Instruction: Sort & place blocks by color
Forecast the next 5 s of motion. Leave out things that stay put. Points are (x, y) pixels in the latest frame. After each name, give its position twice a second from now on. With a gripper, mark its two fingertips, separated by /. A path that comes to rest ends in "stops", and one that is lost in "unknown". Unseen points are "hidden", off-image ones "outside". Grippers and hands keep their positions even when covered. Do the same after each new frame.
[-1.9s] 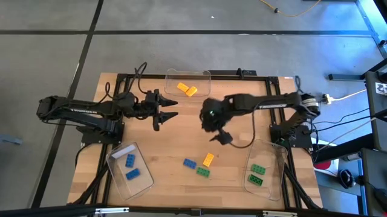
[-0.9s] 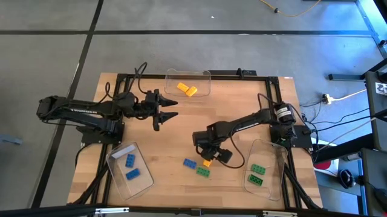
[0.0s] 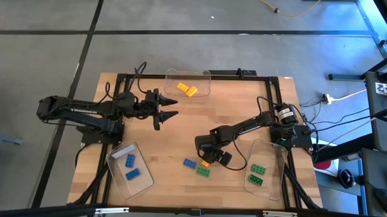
yellow toy brick: (207, 160) (214, 139) (206, 120) (198, 104) (195, 93) (193, 84) (194, 83) (199, 87) (203, 90) stops
robot's right gripper: (213, 159)/(208, 156) (222, 143)/(220, 139) (211, 128)/(211, 124) (196, 108)/(197, 103) (196, 107)/(196, 103) (194, 94)/(196, 89) (196, 88)/(199, 85) (195, 88)/(200, 85) (200, 96)/(206, 87) (206, 117)/(207, 108) (206, 121)/(205, 109)

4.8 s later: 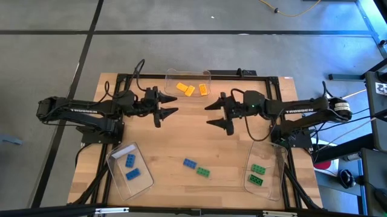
blue toy brick: (190, 163) (190, 163) (190, 163) (190, 163) (190, 163) (190, 163) (185, 150) (176, 120) (172, 103) (164, 108) (148, 136)
robot's left gripper: (177, 99)/(178, 108) (177, 100)/(178, 109) (184, 117)/(183, 126) (189, 147)/(186, 157) (190, 160)/(186, 170) (189, 159)/(186, 169) (183, 152)/(182, 157) (175, 118)/(176, 123) (171, 103)/(172, 107) (166, 104)/(166, 109) (146, 130)/(144, 135)
robot's right gripper: (206, 122)/(205, 109) (206, 121)/(205, 108) (205, 115)/(205, 102) (209, 101)/(211, 89) (210, 97)/(212, 86) (210, 97)/(212, 86) (210, 98)/(212, 86) (209, 102)/(212, 91) (208, 109)/(209, 98) stops

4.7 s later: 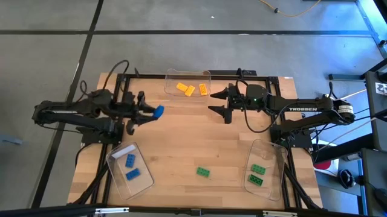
blue toy brick: (158, 112) (140, 153) (130, 176) (129, 186) stops
robot's left gripper: (160, 112)/(158, 117) (140, 147)/(137, 151) (125, 177)/(123, 182) (128, 174)/(128, 182) (142, 164)/(144, 173) (172, 106)/(174, 116) (177, 101)/(177, 110) (177, 102)/(177, 112) (177, 102)/(177, 112) (177, 102)/(178, 112) (176, 97)/(178, 107)
robot's right gripper: (208, 107)/(210, 96) (208, 106)/(211, 96) (209, 109)/(213, 99) (211, 111)/(214, 100) (211, 111)/(214, 100) (209, 113)/(210, 102) (209, 112)/(208, 102) (209, 113)/(208, 102) (210, 133)/(209, 122) (213, 156)/(213, 145) (205, 168)/(207, 157)

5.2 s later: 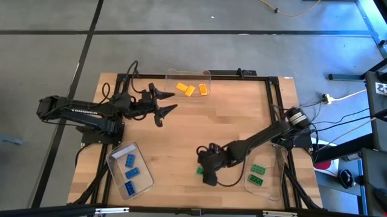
green toy brick: (203, 172) (203, 172) hidden hidden (225, 146) (226, 120) (215, 111) (213, 109) (213, 114) (223, 138) (244, 173)
robot's left gripper: (175, 95)/(178, 105) (175, 93)/(178, 103) (174, 92)/(177, 102) (174, 91)/(177, 101) (174, 91)/(177, 101) (177, 102)/(178, 112) (178, 109)/(177, 118) (178, 106)/(178, 115) (178, 105)/(178, 114) (177, 99)/(177, 108) (176, 93)/(177, 101)
robot's right gripper: (202, 173)/(204, 161) (205, 177)/(208, 165) (206, 176)/(207, 164) (213, 168)/(212, 162) (229, 154)/(230, 149) (225, 124)/(228, 119) (214, 117)/(215, 112) (213, 116)/(213, 111) (213, 117)/(213, 112) (218, 139)/(217, 135) (255, 187)/(254, 184)

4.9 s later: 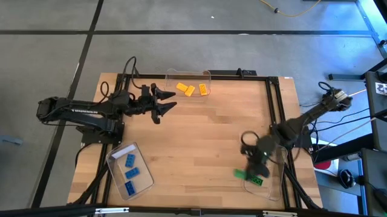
green toy brick: (241, 174) (259, 166) (260, 163) stops
robot's left gripper: (176, 94)/(177, 103) (175, 90)/(177, 99) (175, 90)/(177, 99) (175, 90)/(177, 99) (175, 90)/(177, 99) (176, 93)/(177, 102) (177, 103)/(175, 112) (176, 104)/(174, 112) (159, 104)/(159, 104) (150, 108)/(150, 108) (148, 112)/(148, 112)
robot's right gripper: (245, 179)/(244, 175) (265, 170)/(268, 166) (264, 165)/(267, 161) (264, 168)/(269, 160) (267, 170)/(272, 157) (215, 144)/(218, 134) (208, 113)/(209, 101) stops

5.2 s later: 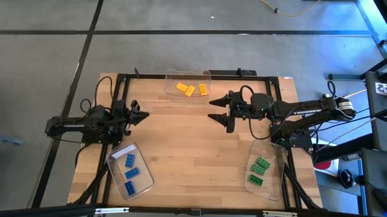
robot's left gripper: (149, 114)/(149, 114) (152, 122)/(152, 122) (154, 124)/(154, 124) stops
robot's right gripper: (208, 115)/(209, 103) (208, 115)/(209, 103) (208, 115)/(209, 104) (210, 116)/(211, 107) (239, 117)/(239, 117) (249, 119)/(249, 119) (249, 118)/(249, 118) (242, 123)/(242, 123) stops

